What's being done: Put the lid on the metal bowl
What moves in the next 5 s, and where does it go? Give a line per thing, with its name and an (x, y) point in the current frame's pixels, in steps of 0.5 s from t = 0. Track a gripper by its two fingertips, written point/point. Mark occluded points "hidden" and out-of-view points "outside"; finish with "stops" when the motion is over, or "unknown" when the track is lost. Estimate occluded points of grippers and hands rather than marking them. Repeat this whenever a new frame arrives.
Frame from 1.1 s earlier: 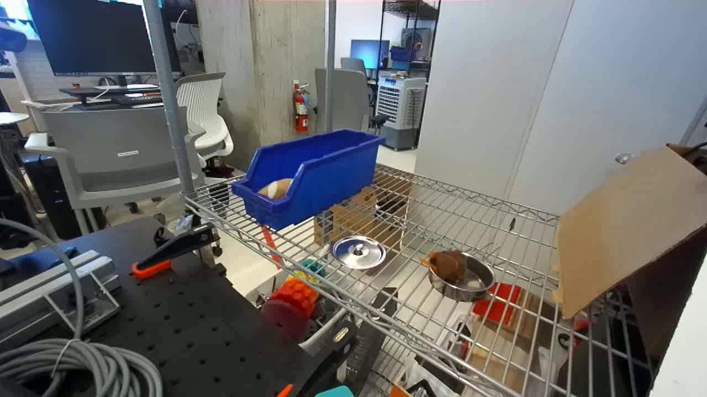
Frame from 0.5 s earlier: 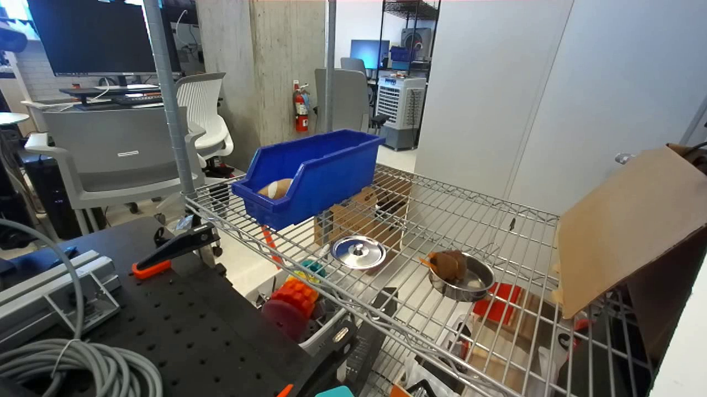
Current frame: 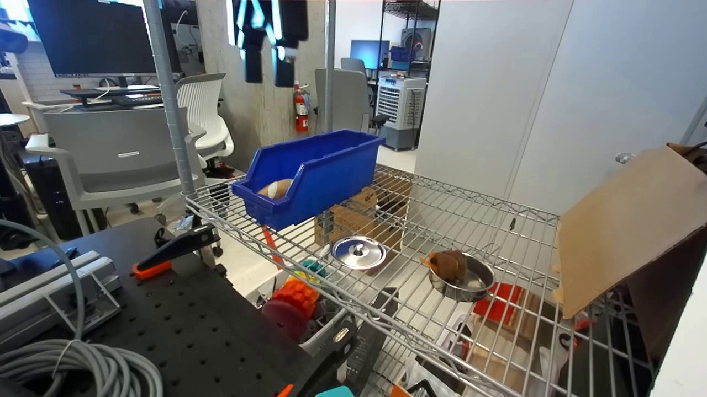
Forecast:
round silver metal lid: (359, 253) (359, 253) (359, 253) (362, 247) (365, 241) (376, 233) (417, 214) (458, 231) (465, 255) (462, 269) (457, 263)
gripper: (286, 86)/(257, 83) (377, 188)/(350, 167) (389, 243)/(364, 220) (373, 255)/(352, 233) (365, 251)/(357, 241) (380, 231)/(376, 225) (424, 209)/(420, 204) (469, 231)/(465, 225) (481, 267)/(477, 260) (470, 268)/(467, 261) (465, 267)/(460, 256)

